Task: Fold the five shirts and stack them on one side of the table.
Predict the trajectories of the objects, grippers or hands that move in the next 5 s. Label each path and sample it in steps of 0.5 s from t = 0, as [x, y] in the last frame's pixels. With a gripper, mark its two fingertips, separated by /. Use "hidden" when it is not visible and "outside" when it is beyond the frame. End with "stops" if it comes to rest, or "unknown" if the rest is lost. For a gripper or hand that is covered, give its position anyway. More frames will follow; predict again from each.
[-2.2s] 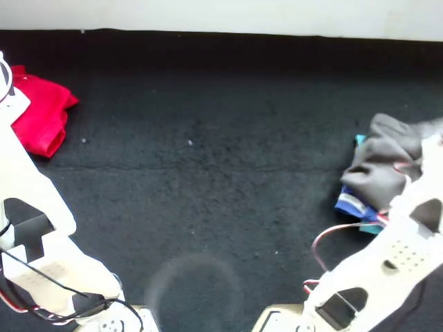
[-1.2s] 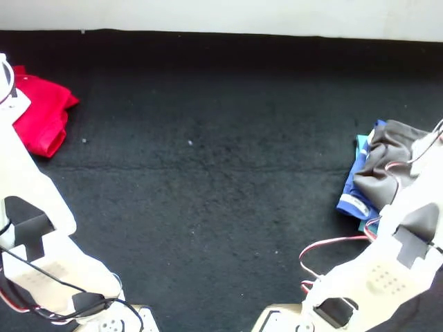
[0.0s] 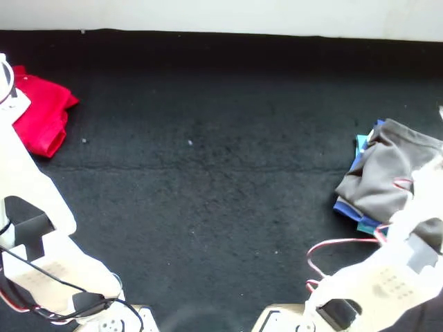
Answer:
white printed shirt: [8, 108] [8, 108] [8, 108] [8, 108] [8, 108] [8, 108] [9, 112] [16, 123] [45, 158] [147, 173] [165, 175]
left gripper: outside outside outside outside outside outside outside outside [68, 121]/[61, 120] [232, 155]/[223, 149] [196, 145]/[174, 138]
right gripper: [428, 180]/[440, 186] [411, 157]/[422, 163] [393, 148]/[405, 153] [377, 149]/[390, 153] [363, 154]/[377, 158] [361, 161]/[375, 166] [359, 173]/[372, 178] [369, 172]/[382, 176] [374, 165]/[386, 169] [363, 186]/[376, 190] [342, 193]/[356, 196]

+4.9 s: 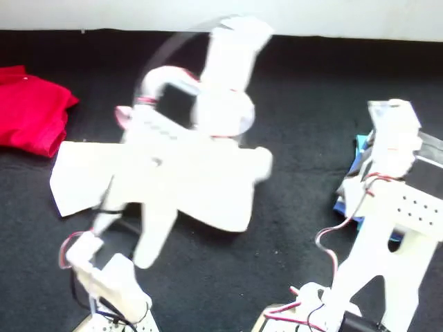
white printed shirt: [163, 175] [170, 174] [169, 172] [166, 164] [166, 164] [166, 164] [165, 165] [165, 165] [171, 166] stops
left gripper: [225, 154]/[204, 144] [79, 111]/[55, 115] outside outside outside outside outside outside [94, 212]/[75, 192] [102, 212]/[84, 191] [116, 210]/[98, 190]
right gripper: [357, 187]/[370, 191] [283, 216]/[298, 216] [244, 176]/[262, 168] [247, 140]/[263, 135] [248, 160]/[263, 151] [247, 187]/[255, 161] [244, 190]/[250, 172] [246, 186]/[250, 180] [263, 178]/[268, 174] [270, 176]/[275, 173] [270, 177]/[275, 175]

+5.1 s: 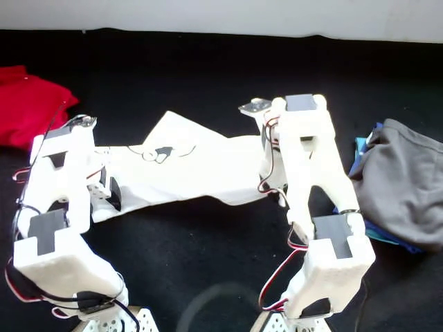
white printed shirt: [173, 167] [179, 163] [176, 143] [183, 146] [211, 192] [204, 216] [194, 221] [183, 225] [176, 228] stops
left gripper: [119, 210]/[100, 190] [107, 205]/[104, 201] [71, 116]/[65, 113] [25, 117]/[18, 116] [7, 172]/[1, 172] [44, 169]/[37, 171] [50, 184]/[44, 183] [57, 198]/[51, 196] [62, 207]/[57, 204] [66, 209]/[61, 206] [70, 211]/[64, 208]
right gripper: [270, 178]/[275, 175] [271, 170]/[277, 167] [302, 123]/[308, 120] [344, 121]/[357, 120] [400, 187]/[421, 187] [374, 142]/[391, 142] [321, 160]/[335, 152] [268, 177]/[279, 161] [232, 184]/[242, 165] [223, 174]/[234, 158] [214, 164]/[226, 152]

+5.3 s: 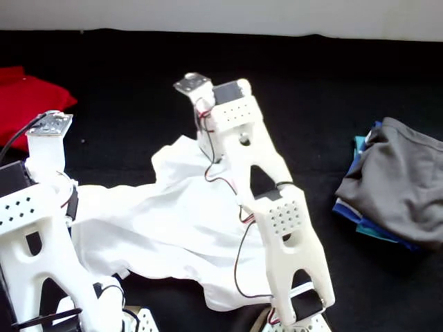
white printed shirt: [176, 225] [176, 225] [177, 224] [181, 216] [194, 184] [200, 155] [201, 161] [200, 173] [198, 183] [197, 192] [194, 196]
left gripper: [72, 212]/[66, 209] [72, 212]/[67, 209] [72, 209]/[67, 207] [76, 188]/[70, 186] [99, 132]/[93, 130] [114, 87]/[109, 85] [117, 94]/[112, 92] [113, 121]/[108, 118] [109, 149]/[105, 145] [104, 175]/[101, 170] [98, 189]/[95, 184]
right gripper: [208, 158]/[221, 148] [182, 158]/[195, 148] [177, 156]/[183, 151] [209, 128]/[215, 125] [249, 66]/[256, 63] [261, 37]/[268, 34] [266, 60]/[273, 57] [267, 103]/[274, 100] [268, 147]/[274, 144] [268, 190]/[274, 187] [267, 226]/[274, 223]

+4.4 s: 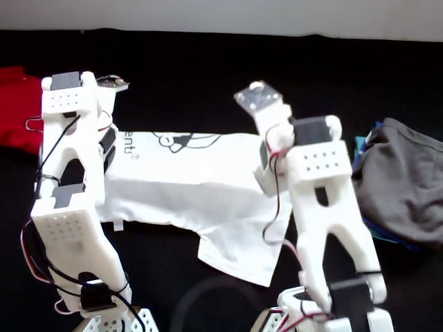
left gripper: [105, 172]/[102, 167] [99, 186]/[96, 182] [95, 186]/[89, 181] [91, 176]/[82, 169] [133, 192]/[125, 181] [186, 215]/[181, 200] [239, 237]/[237, 218] [237, 230]/[236, 218] [236, 228]/[235, 217] [231, 236]/[228, 216] [231, 232]/[220, 215]
right gripper: [268, 183]/[274, 180] [267, 219]/[274, 215] [267, 229]/[277, 224] [267, 222]/[281, 216] [303, 218]/[318, 214] [347, 214]/[363, 214] [392, 211]/[408, 214] stops

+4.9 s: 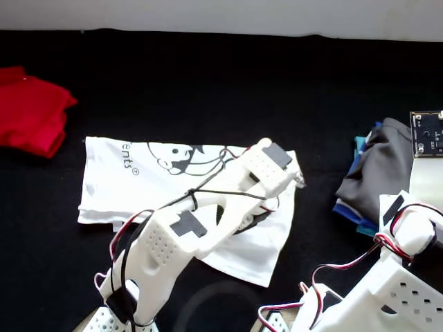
white printed shirt: [194, 196] [194, 196] [194, 196] [194, 196] [194, 196] [194, 196] [194, 196] [194, 196] [193, 196] [190, 187] [188, 183]
left gripper: [232, 234]/[220, 216] [229, 223]/[221, 211] [227, 212]/[221, 206] [217, 211]/[212, 207] [212, 213]/[208, 206] [224, 224]/[220, 215] [237, 253]/[232, 240] [242, 279]/[239, 267] [248, 273]/[245, 268] [254, 226]/[251, 221] [245, 203]/[239, 195]

